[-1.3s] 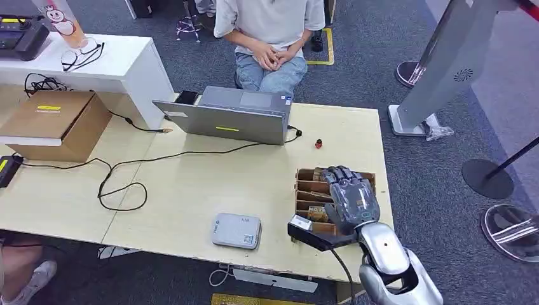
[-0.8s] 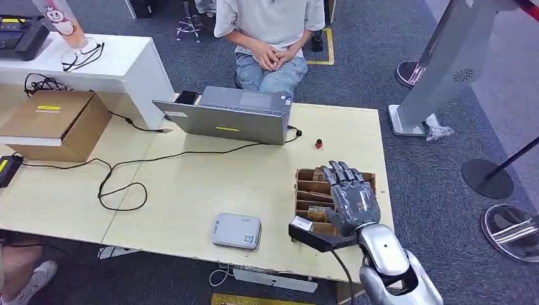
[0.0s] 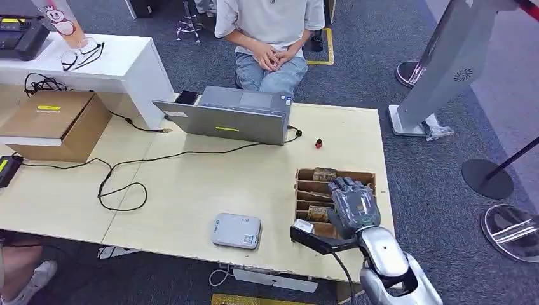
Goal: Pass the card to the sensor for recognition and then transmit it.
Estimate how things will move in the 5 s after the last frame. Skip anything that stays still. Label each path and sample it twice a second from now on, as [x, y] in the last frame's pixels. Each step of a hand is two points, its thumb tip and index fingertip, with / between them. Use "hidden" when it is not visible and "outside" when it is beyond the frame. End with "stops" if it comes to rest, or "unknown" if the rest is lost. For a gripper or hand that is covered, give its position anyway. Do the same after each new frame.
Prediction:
robot hand: [329, 209]/[330, 184] [329, 209]/[329, 183] [327, 208]/[328, 181] [325, 210]/[325, 185] [322, 214]/[319, 190] [321, 214]/[320, 187] [318, 210]/[318, 183] [318, 207]/[318, 187] [320, 205]/[319, 192] [321, 202]/[321, 193] [319, 199]/[320, 190]
human hand on the left: [277, 52]/[275, 66] [277, 51]/[276, 64] [276, 48]/[276, 60] [276, 48]/[275, 60] [277, 51]/[275, 64] [277, 48]/[275, 61] [276, 46]/[275, 58] [276, 42]/[275, 55] [275, 52]/[273, 66] [271, 44]/[273, 57] [264, 54]/[271, 66]
human hand on the right: [275, 54]/[274, 68] [276, 54]/[273, 68] [277, 53]/[271, 67] [278, 52]/[271, 67] [279, 53]/[272, 68] [278, 53]/[271, 68] [279, 53]/[271, 68] [279, 53]/[272, 68] [278, 53]/[273, 68] [275, 56]/[270, 70] [286, 46]/[282, 63]

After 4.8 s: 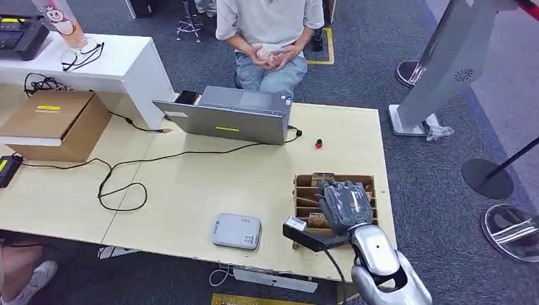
thin card: [311, 201] [318, 191] [318, 186] [314, 181] [312, 167] [310, 152] [293, 138] [285, 130] [305, 109] [307, 77] [283, 64]
stack of cards: [265, 56] [271, 62] [266, 65] [260, 70] [261, 71] [263, 73] [263, 74] [263, 74] [263, 71] [265, 59] [271, 56]
robot hand: [319, 201]/[319, 193] [319, 196]/[320, 186] [318, 191]/[319, 182] [317, 186]/[317, 177] [312, 171]/[312, 163] [307, 156]/[307, 149] [293, 142]/[296, 135] [282, 146]/[289, 113] [269, 154]/[287, 102] [264, 158]/[286, 104] [272, 166]/[278, 131]
human hand on the left: [262, 47]/[269, 63] [266, 62]/[275, 69] [259, 64]/[270, 72] [253, 69]/[264, 77] [254, 70]/[265, 78] [254, 71]/[266, 79] [255, 71]/[267, 80] [255, 71]/[267, 80] [256, 68]/[267, 78] [264, 55]/[268, 67] [271, 52]/[267, 64]
human hand on the right: [275, 56]/[271, 68] [298, 35]/[294, 57] [302, 48]/[287, 64] [287, 88]/[289, 99] [288, 106]/[293, 116] [289, 123]/[297, 133] [282, 130]/[293, 140] [279, 126]/[291, 139] [302, 104]/[305, 115] [307, 72]/[302, 81] [282, 57]/[279, 68]

